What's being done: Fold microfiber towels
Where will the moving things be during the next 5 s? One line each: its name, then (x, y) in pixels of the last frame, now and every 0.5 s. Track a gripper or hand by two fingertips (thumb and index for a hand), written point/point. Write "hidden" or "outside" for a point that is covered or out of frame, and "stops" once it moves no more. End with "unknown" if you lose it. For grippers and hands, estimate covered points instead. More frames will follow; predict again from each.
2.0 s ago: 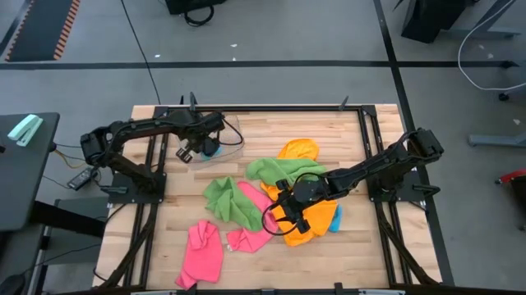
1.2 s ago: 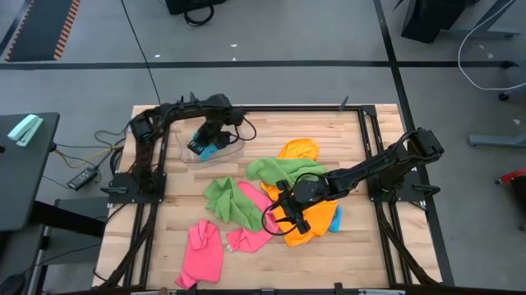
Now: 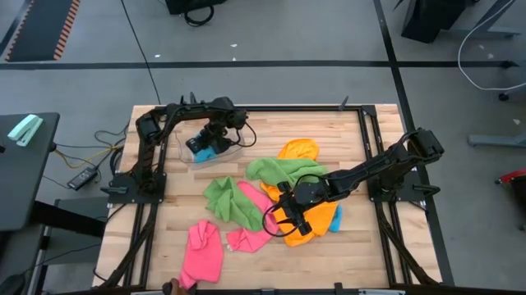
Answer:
blue microfiber towel: (205, 148) (205, 148) (205, 149) (204, 151) (205, 152) (206, 152) (208, 152) (211, 151) (221, 143) (230, 135) (230, 136)
robot's left gripper: (200, 149)/(199, 150) (201, 149)/(199, 150) (200, 154)/(199, 155) (198, 155)/(197, 156) (203, 153)/(199, 157) (201, 150)/(198, 156) (205, 146)/(201, 154) (206, 154)/(205, 155) (223, 136)/(223, 137) (228, 131)/(228, 132) (225, 135)/(225, 136)

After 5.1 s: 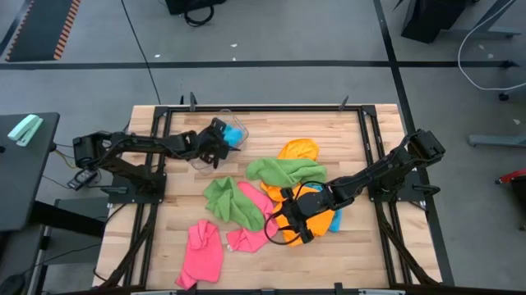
blue microfiber towel: (229, 136) (225, 140) (223, 144) (219, 147) (216, 149) (217, 148) (218, 147) (220, 144) (223, 143) (226, 144) (229, 145)
human hand: outside outside outside outside outside outside outside (179, 293)/(173, 288) (186, 292)/(177, 286) (187, 293)/(180, 288) (195, 290)/(186, 284)
robot's left gripper: (225, 136)/(224, 137) (221, 138)/(220, 143) (219, 141)/(216, 150) (217, 141)/(214, 147) (211, 147)/(210, 151) (215, 146)/(214, 148) (212, 149)/(212, 150) (220, 144)/(220, 144) (221, 141)/(220, 142) (223, 145)/(223, 146) (229, 144)/(228, 145)
robot's right gripper: (278, 230)/(273, 218) (278, 228)/(272, 217) (277, 228)/(272, 216) (277, 228)/(272, 216) (277, 228)/(272, 216) (276, 228)/(271, 216) (274, 223)/(270, 212) (275, 224)/(270, 212) (272, 207)/(269, 195) (266, 155)/(266, 144) (261, 131)/(265, 123)

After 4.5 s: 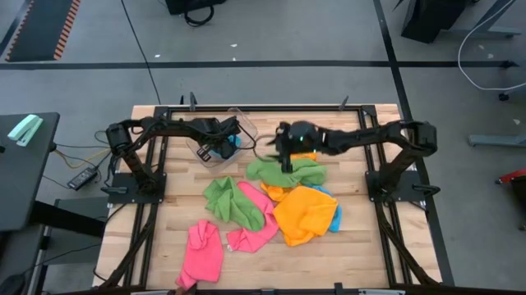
human hand: (187, 293)/(180, 288) (195, 290)/(186, 284) (199, 289)/(189, 282) (189, 292)/(182, 287) outside outside (195, 287)/(186, 283) (197, 286)/(188, 280) (194, 289)/(185, 285) outside outside
robot's left gripper: (223, 145)/(223, 146) (229, 144)/(228, 145) (236, 136)/(235, 137) (230, 138)/(230, 139) (219, 153)/(219, 153) (219, 154)/(219, 154) (217, 157)/(217, 157) (225, 152)/(224, 153) (225, 151)/(224, 152) (228, 143)/(227, 143) (234, 156)/(233, 158)
robot's right gripper: (266, 155)/(266, 144) (261, 131)/(265, 123) (257, 138)/(259, 129) (258, 138)/(260, 129) (257, 138)/(260, 129) (257, 139)/(259, 130) (257, 139)/(259, 130) (256, 140)/(258, 132) (256, 141)/(259, 132) (259, 134)/(262, 125) (262, 153)/(263, 143)

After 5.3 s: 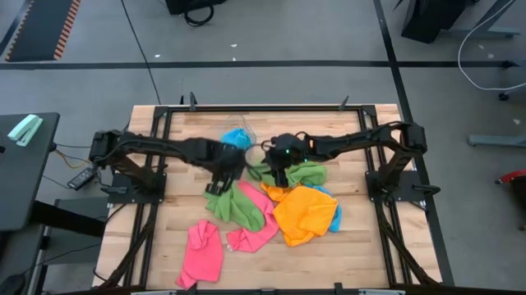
green microfiber towel: (233, 203) (233, 203) (233, 203) (233, 203) (234, 203) (235, 202) (256, 194) (264, 190) (259, 190) stops
robot's left gripper: (230, 173)/(229, 176) (225, 204)/(220, 210) (224, 208)/(219, 212) (228, 206)/(226, 207) (246, 189)/(246, 189) (253, 179)/(253, 180) (262, 164)/(263, 165) (264, 158)/(264, 159) (268, 167)/(268, 168) (272, 156)/(272, 157) (271, 161)/(271, 161)
robot's right gripper: (262, 174)/(261, 163) (263, 190)/(262, 179) (261, 191)/(260, 180) (260, 192)/(259, 181) (254, 206)/(253, 194) (255, 199)/(257, 187) (263, 197)/(264, 184) (269, 199)/(269, 186) (269, 213)/(266, 201) (272, 203)/(272, 191) (276, 225)/(275, 213)

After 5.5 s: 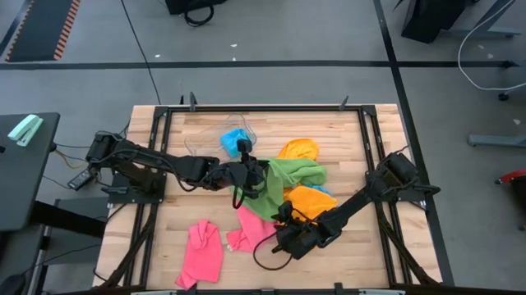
green microfiber towel: (261, 189) (261, 189) (264, 194) (271, 206) (266, 221) (264, 229) (270, 226) stops
robot's left gripper: (269, 162)/(269, 162) (269, 161)/(269, 163) (271, 168)/(272, 169) (273, 197)/(273, 198) (267, 207)/(267, 208) (269, 202)/(269, 203) (282, 192)/(282, 192) (283, 191)/(283, 192) stops
robot's right gripper: (275, 225)/(272, 216) (272, 220)/(271, 216) (272, 214)/(272, 212) (281, 222)/(281, 220) (274, 239)/(274, 236) (280, 235)/(280, 232) (308, 212)/(309, 209) (303, 211)/(306, 200) (290, 210)/(293, 199) (288, 199)/(292, 190) (291, 195)/(292, 194)

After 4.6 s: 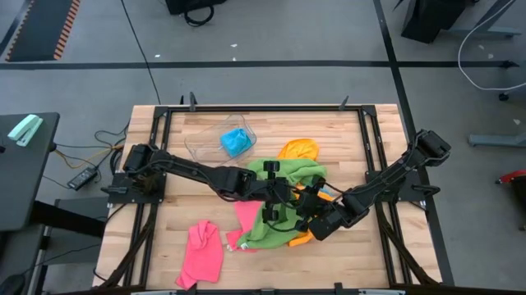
green microfiber towel: (271, 223) (272, 223) (275, 222) (276, 221) (276, 221) (276, 220) (271, 211) (265, 205) (265, 214) (266, 233) (259, 228)
robot's left gripper: (287, 189)/(287, 190) (285, 192)/(285, 193) (269, 213)/(267, 217) (267, 227)/(263, 234) (265, 230)/(261, 238) (257, 218)/(257, 218) (235, 186)/(235, 188) (230, 179)/(230, 180) (232, 202)/(232, 203) (224, 234)/(224, 235) (228, 194)/(228, 194)
robot's right gripper: (288, 199)/(291, 191) (291, 195)/(292, 194) (292, 193)/(293, 191) (292, 190)/(292, 189) (292, 190)/(292, 189) (293, 192)/(294, 190) (292, 178)/(293, 177) (289, 177)/(289, 175) (294, 208)/(294, 206) (316, 250)/(316, 248) (301, 190)/(301, 188)

